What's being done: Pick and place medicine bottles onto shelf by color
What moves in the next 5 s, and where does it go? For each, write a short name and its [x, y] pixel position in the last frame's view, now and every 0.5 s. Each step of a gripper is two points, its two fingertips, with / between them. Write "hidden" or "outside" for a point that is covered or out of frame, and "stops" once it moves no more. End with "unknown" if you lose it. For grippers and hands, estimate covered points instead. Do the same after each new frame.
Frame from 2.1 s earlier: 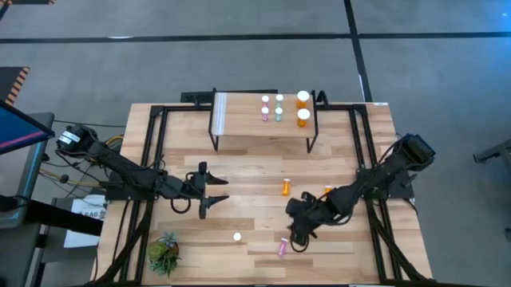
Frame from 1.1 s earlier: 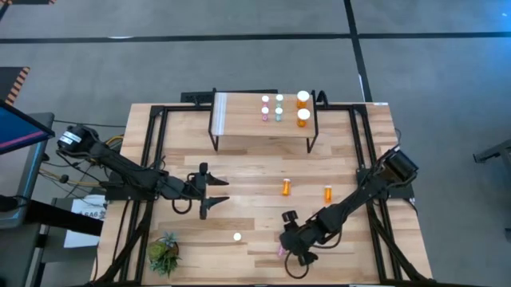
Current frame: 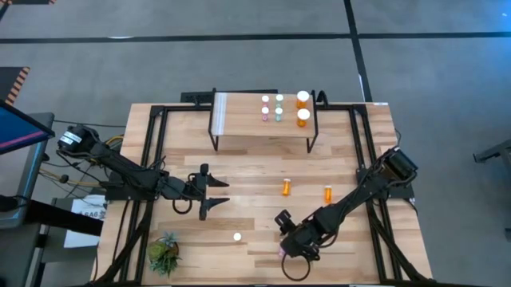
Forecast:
pink medicine bottle: [283, 248] [283, 248] [283, 247] [283, 247] [281, 244] [276, 242] hidden [270, 226] hidden hidden hidden
robot's left gripper: [229, 186]/[230, 199] [233, 199]/[232, 211] [246, 211]/[244, 224] [245, 211]/[244, 224] [245, 210]/[243, 224] [245, 211]/[243, 225] [244, 212]/[242, 226] [243, 209]/[241, 222] [231, 202]/[230, 216] stops
robot's right gripper: [289, 245]/[282, 235] [292, 241]/[289, 229] [289, 241]/[293, 234] [284, 259]/[289, 255] [281, 252]/[287, 248] [279, 237]/[284, 232] [267, 225]/[273, 219] [269, 226]/[275, 220] [265, 231]/[271, 224] [268, 232]/[274, 226] [269, 233]/[273, 228]

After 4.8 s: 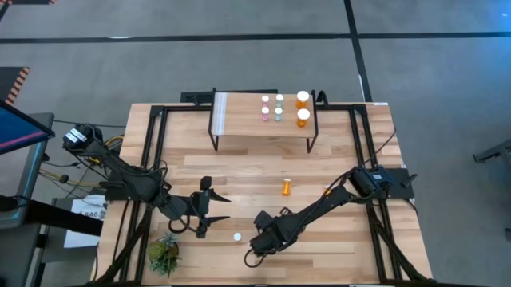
pink medicine bottle: hidden hidden hidden [266, 206] [260, 203] [255, 200] [252, 197] [252, 197] [252, 197] [252, 197] [253, 190]
robot's left gripper: [231, 202]/[230, 216] [231, 203]/[230, 217] [237, 203]/[233, 218] [232, 210]/[227, 226] [236, 191]/[233, 206] [247, 184]/[244, 198] [258, 190]/[254, 204] [251, 189]/[247, 201] [252, 190]/[249, 200] [253, 192]/[251, 198] [252, 188]/[250, 194]
robot's right gripper: [268, 233]/[273, 227] [270, 230]/[272, 226] [265, 212]/[267, 207] [263, 209]/[265, 204] [250, 202]/[251, 197] [251, 200]/[251, 194] stops

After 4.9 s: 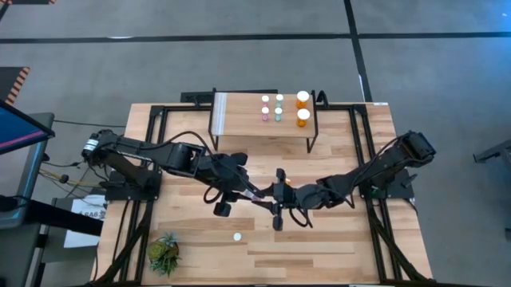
pink medicine bottle: [252, 196] [256, 167] [259, 140] hidden hidden [264, 123] stops
robot's left gripper: [252, 191]/[251, 197] [253, 165]/[253, 171] [256, 134]/[256, 140] [256, 126]/[257, 131] [262, 117]/[262, 122] [263, 120]/[263, 125] [261, 122]/[261, 127] [261, 120]/[262, 129] [252, 116]/[252, 125] [243, 120]/[242, 130] [231, 144]/[232, 155]
robot's right gripper: [252, 201]/[252, 194] [269, 198]/[272, 184] [287, 190]/[291, 175] [289, 191]/[294, 176] [293, 180]/[299, 166] [292, 168]/[299, 155] [292, 168]/[299, 155] [292, 168]/[298, 156] [292, 169]/[298, 156] [293, 168]/[299, 156] [300, 172]/[307, 161]

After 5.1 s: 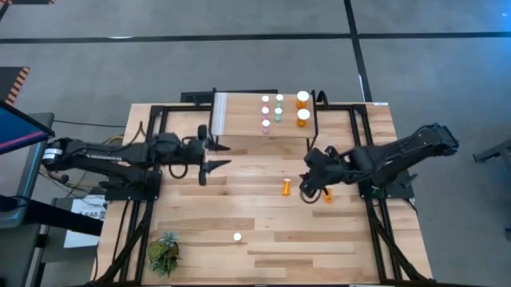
small orange medicine bottle: [327, 194] [327, 194] hidden hidden hidden [306, 188] [285, 175] [273, 155] [251, 158] [244, 154] [240, 152]
robot's left gripper: [231, 148]/[231, 159] [230, 150]/[230, 160] [230, 150]/[230, 160] [229, 150]/[230, 161] [229, 151]/[230, 161] [229, 150]/[230, 161] [234, 143]/[233, 156] [247, 141]/[244, 154] [244, 144]/[241, 157] [238, 142]/[236, 155] [236, 142]/[235, 154]
robot's right gripper: [300, 176]/[308, 166] [314, 188]/[323, 181] [324, 192]/[335, 189] [321, 199]/[332, 195] [324, 200]/[330, 198] [321, 198]/[325, 196] [285, 181]/[287, 176] [272, 161]/[273, 154] [250, 163]/[252, 156] [240, 159]/[242, 153] [240, 157]/[242, 151]

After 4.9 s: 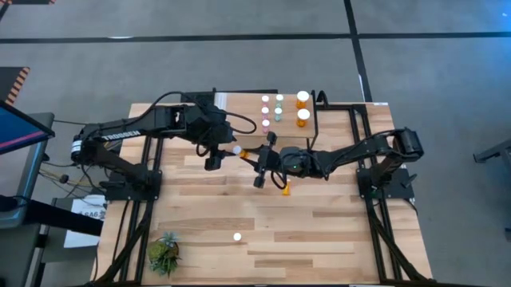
small orange medicine bottle: [240, 152] [240, 152] [240, 152] [240, 152] [238, 150] [233, 133] [231, 108] [238, 99] [241, 102] stops
robot's left gripper: [236, 141]/[235, 153] [238, 144]/[236, 157] [238, 146]/[237, 155] [238, 148]/[237, 154] [235, 146]/[234, 153] [229, 128]/[229, 134] [228, 105]/[229, 111] [234, 96]/[235, 101] stops
robot's right gripper: [240, 157]/[242, 150] [240, 157]/[242, 151] [240, 157]/[242, 151] [240, 157]/[242, 151] [240, 158]/[244, 149] [252, 155]/[257, 144] [260, 151]/[265, 140] [265, 157]/[270, 146] [266, 163]/[270, 152] stops

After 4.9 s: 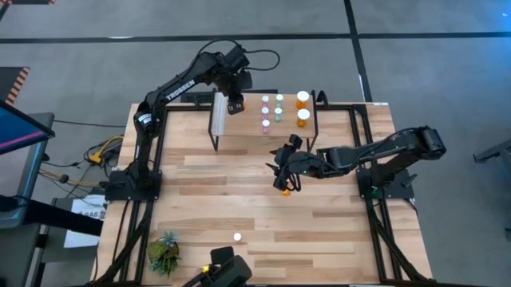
small orange medicine bottle: [286, 187] [286, 187] [286, 187] [286, 187] hidden hidden [273, 176] [261, 163] [257, 158] stops
robot's left gripper: [240, 96]/[241, 103] [230, 86]/[232, 94] [234, 111]/[233, 121] [230, 140]/[231, 150] [230, 143]/[231, 152] [231, 143]/[231, 152] [230, 138]/[230, 147] [241, 142]/[240, 153] [253, 149]/[250, 162] stops
robot's right gripper: [266, 163]/[270, 152] [266, 165]/[270, 153] [281, 171]/[287, 160] [284, 186]/[292, 181] [283, 192]/[291, 187] [289, 191]/[294, 188] [272, 181]/[275, 176] [256, 167]/[258, 161] [255, 164]/[257, 158] stops

